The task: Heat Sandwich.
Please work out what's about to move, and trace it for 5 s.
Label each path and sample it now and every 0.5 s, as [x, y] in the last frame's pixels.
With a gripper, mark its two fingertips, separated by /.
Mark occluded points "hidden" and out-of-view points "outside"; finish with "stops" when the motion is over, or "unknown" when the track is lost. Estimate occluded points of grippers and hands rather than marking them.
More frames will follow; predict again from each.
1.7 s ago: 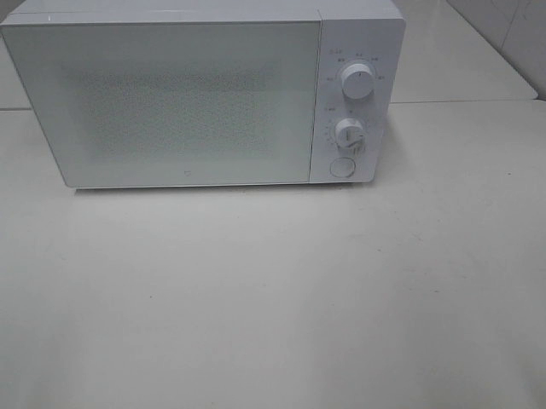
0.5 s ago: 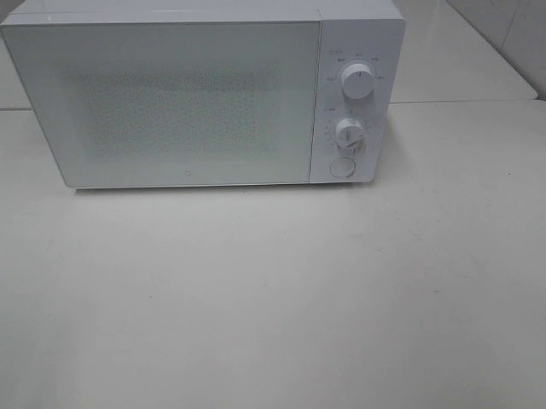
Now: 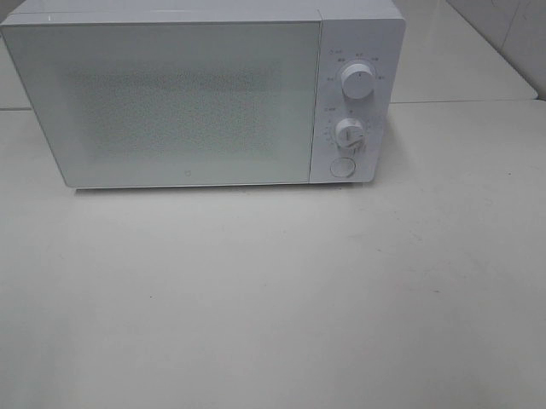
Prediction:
black robot gripper: outside outside [513, 109]/[510, 125] [495, 115]/[492, 131] [472, 135]/[471, 148] [435, 185]/[442, 187] [390, 207]/[397, 208] [380, 197]/[386, 198] [387, 187]/[391, 193] [400, 199]/[402, 208] [396, 203]/[398, 211]

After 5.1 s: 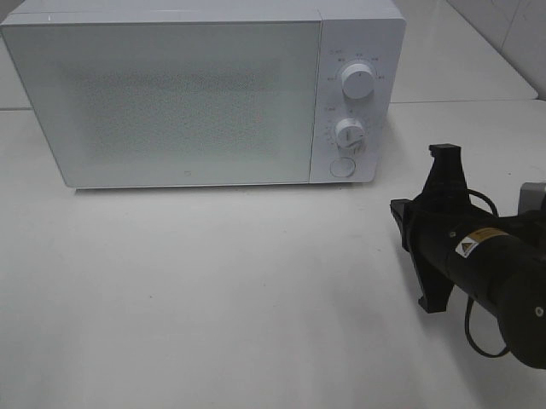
white microwave door: [177, 106] [177, 106] [177, 106] [177, 106] [177, 106] [177, 106] [175, 110] [161, 136] [120, 177] [104, 188] [97, 193]
black robot gripper: [394, 203]/[397, 211] [362, 192]/[364, 200] [348, 180]/[349, 187] [343, 172]/[345, 179] [341, 165]/[343, 172] [339, 165]/[340, 172] [339, 164]/[340, 171] stops

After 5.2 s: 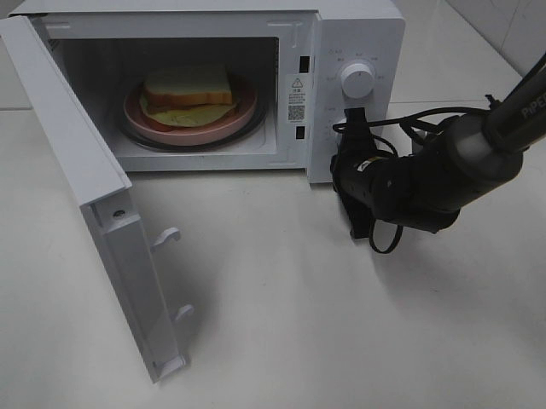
black robot gripper: [338, 160]/[340, 167] [332, 158]/[334, 165] [320, 171]/[323, 177] [308, 184]/[311, 189] [333, 187]/[334, 212] [359, 189]/[357, 235] [384, 192]/[380, 257] [393, 183]/[384, 258] [371, 160]/[366, 235] [320, 133]/[318, 206] [275, 111]/[278, 173]

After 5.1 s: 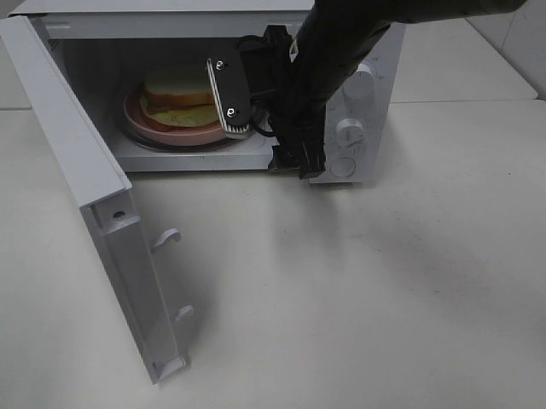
pink plate: [190, 109] [190, 109] [190, 109] [190, 109] [190, 109] [190, 109] [195, 109] [198, 111] [206, 113] [201, 119] [198, 125]
sandwich: [189, 96] [189, 96] [189, 96] [189, 96] [189, 96] [189, 96] [193, 96] [195, 98] [202, 100] [197, 104] [194, 110]
black robot gripper: [266, 107]/[270, 166] [234, 105]/[238, 160] [216, 104]/[218, 155] [209, 105]/[210, 152] [206, 109]/[207, 152] [203, 115]/[204, 153] [206, 130]/[206, 143] [208, 133]/[209, 144] [218, 136]/[218, 147] [219, 140]/[221, 151] [222, 145]/[225, 157]

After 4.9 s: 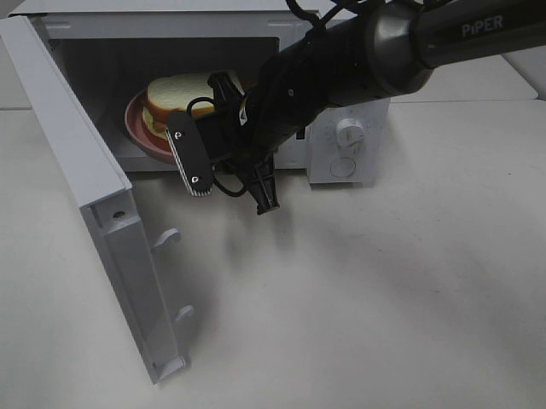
pink plate: [198, 123] [200, 135] [221, 151] [255, 172] [293, 192] [331, 210] [369, 213] [427, 208] [489, 196] [533, 191] [544, 207]
sandwich: [194, 107] [195, 119] [213, 134] [244, 154] [281, 171] [319, 188] [362, 190] [420, 185] [484, 176] hidden hidden
black robot gripper: [220, 143]/[223, 154] [229, 154]/[232, 166] [258, 169]/[262, 181] [299, 191]/[303, 204] [347, 217]/[347, 232] [395, 242]/[386, 264] [440, 245]/[427, 268] [489, 235]/[482, 256] [531, 221]/[530, 240] [544, 210]/[544, 228] [543, 220]/[542, 237]

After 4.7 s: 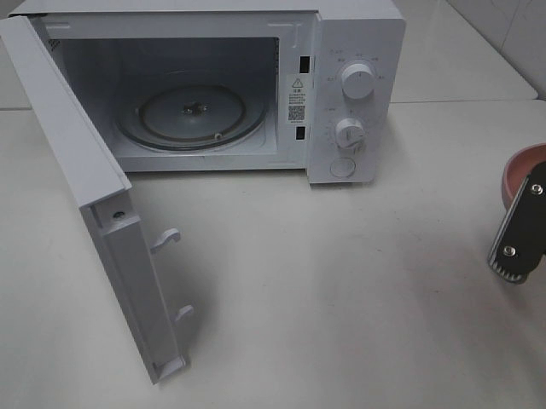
pink plate: [544, 192] [544, 217] [544, 243] [544, 268] [544, 281] stops
black robot gripper: [544, 209]/[544, 226] [541, 227]/[540, 244] [537, 246]/[533, 262] [532, 264]/[527, 279] [510, 274]/[507, 291] [503, 274]/[499, 292] [503, 268]/[495, 296] [501, 252]/[481, 292] [492, 239]/[467, 289] [485, 227]/[458, 280] [491, 217]/[461, 268]

